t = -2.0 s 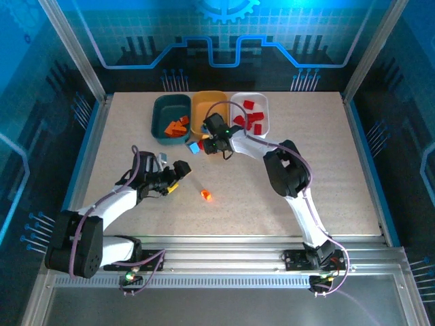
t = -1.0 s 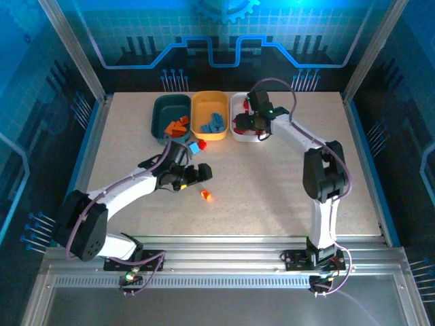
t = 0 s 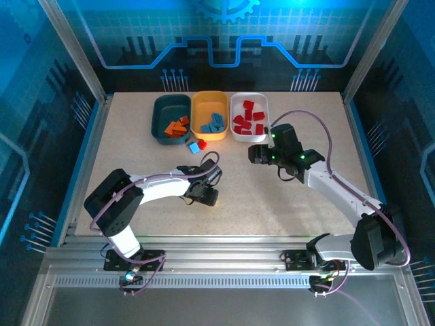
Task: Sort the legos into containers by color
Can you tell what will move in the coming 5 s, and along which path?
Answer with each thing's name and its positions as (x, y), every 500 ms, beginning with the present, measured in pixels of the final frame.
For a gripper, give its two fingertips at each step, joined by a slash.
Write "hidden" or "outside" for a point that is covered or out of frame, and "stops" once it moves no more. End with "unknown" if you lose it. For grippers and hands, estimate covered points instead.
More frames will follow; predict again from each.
robot's left gripper: (196, 194)/(211, 199) (198, 194)/(207, 197) (204, 174)/(213, 175) (178, 119)/(186, 117) (175, 136)/(195, 128) (182, 157)/(198, 151) (184, 149)/(199, 144) (184, 151)/(194, 148) (176, 160)/(190, 156) (179, 151)/(191, 150) (182, 151)/(190, 150)
robot's right gripper: (253, 151)/(271, 150) (255, 164)/(272, 163) (258, 163)/(276, 163) (259, 163)/(276, 164) (258, 163)/(276, 163) stops

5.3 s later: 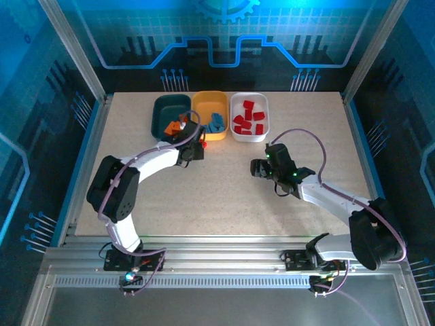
red lego brick: (202, 145) (202, 145) (202, 145) hidden hidden hidden hidden hidden hidden (251, 117) (252, 120)
robot's left gripper: (189, 151)/(197, 151) (204, 115)/(212, 114) (196, 126)/(215, 125) (194, 146)/(212, 148) (195, 145)/(209, 148) (197, 145)/(207, 147) (200, 146)/(207, 147) (212, 151)/(218, 152) (239, 115)/(249, 116) (226, 118)/(248, 123) (146, 146)/(172, 145)
robot's right gripper: (256, 164)/(274, 165) (263, 162)/(282, 164) (265, 161)/(285, 163) (264, 162)/(284, 164) (263, 163)/(283, 165) (263, 164)/(283, 166) (263, 164)/(282, 166) (266, 162)/(285, 165) (277, 162)/(296, 167) (276, 162)/(295, 167) (267, 157)/(292, 158)

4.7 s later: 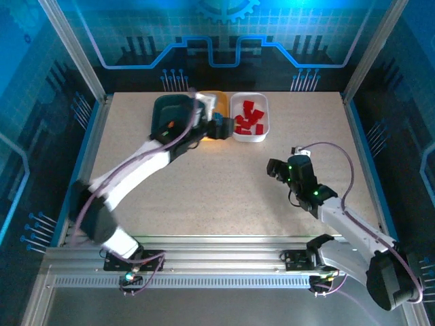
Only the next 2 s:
robot's left gripper: (207, 117)/(230, 122) (139, 160)/(165, 158) (138, 161)/(161, 160) (137, 151)/(160, 149) (137, 151)/(160, 150)
robot's right gripper: (274, 161)/(293, 166) (270, 155)/(295, 154) (284, 161)/(308, 159) (281, 153)/(303, 149) (281, 153)/(303, 150)

